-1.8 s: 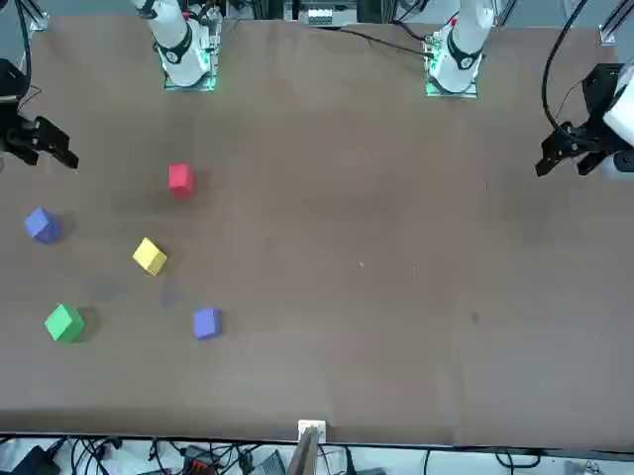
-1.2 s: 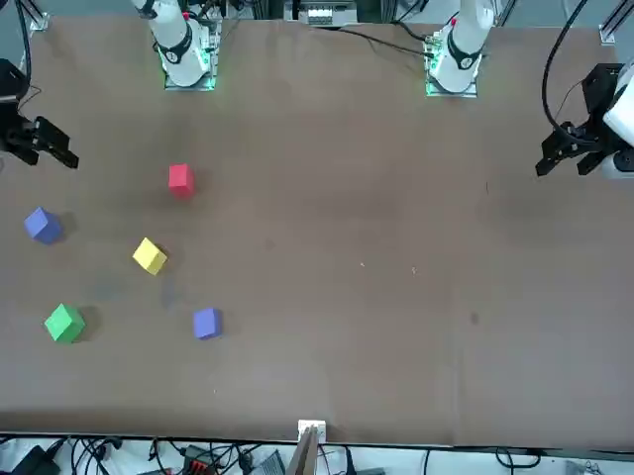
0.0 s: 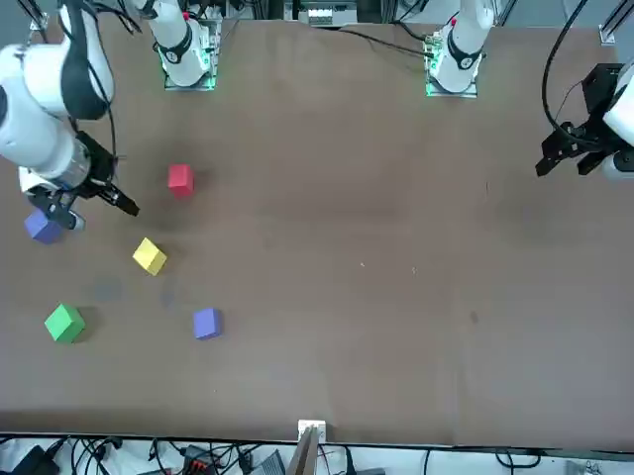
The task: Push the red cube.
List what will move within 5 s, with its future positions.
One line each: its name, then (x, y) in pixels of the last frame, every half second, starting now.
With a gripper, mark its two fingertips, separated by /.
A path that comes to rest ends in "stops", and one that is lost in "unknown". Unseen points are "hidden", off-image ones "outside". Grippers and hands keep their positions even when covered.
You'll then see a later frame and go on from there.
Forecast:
red cube: (180, 180) (180, 180) (180, 180) (180, 180) (180, 180) (180, 180) (180, 180) (180, 180) (179, 180) (169, 180) (152, 178)
left gripper: (137, 214)/(112, 199) (148, 220)/(136, 200) (157, 216)/(152, 193) (168, 210)/(167, 186) (179, 203)/(182, 178) (190, 193)/(193, 170) (191, 192)/(193, 169) (189, 193)/(192, 170) (185, 193)/(189, 171) (173, 193)/(179, 171) (156, 192)/(164, 171)

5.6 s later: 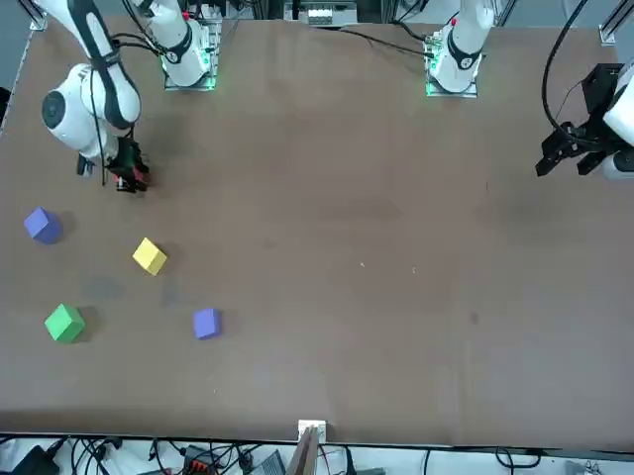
red cube: (132, 177) (120, 172) (106, 168) (93, 165) (81, 164) (74, 166) (66, 168) (62, 170) stops
left gripper: (134, 191)/(145, 170) (123, 186)/(134, 165) (112, 183)/(123, 163) (100, 178)/(110, 159) (89, 176)/(98, 156) (83, 179)/(91, 159) (75, 182)/(84, 163) (79, 185)/(84, 157) (83, 178)/(83, 146) (82, 178)/(74, 145) (77, 177)/(54, 152)

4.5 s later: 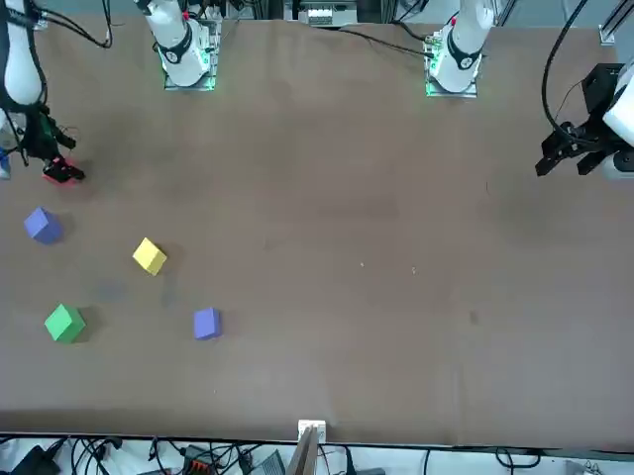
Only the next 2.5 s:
left gripper: (82, 178)/(74, 145) (77, 177)/(54, 152) (76, 188)/(45, 175) (79, 193)/(42, 188) (86, 189)/(46, 186) (92, 182)/(52, 180)

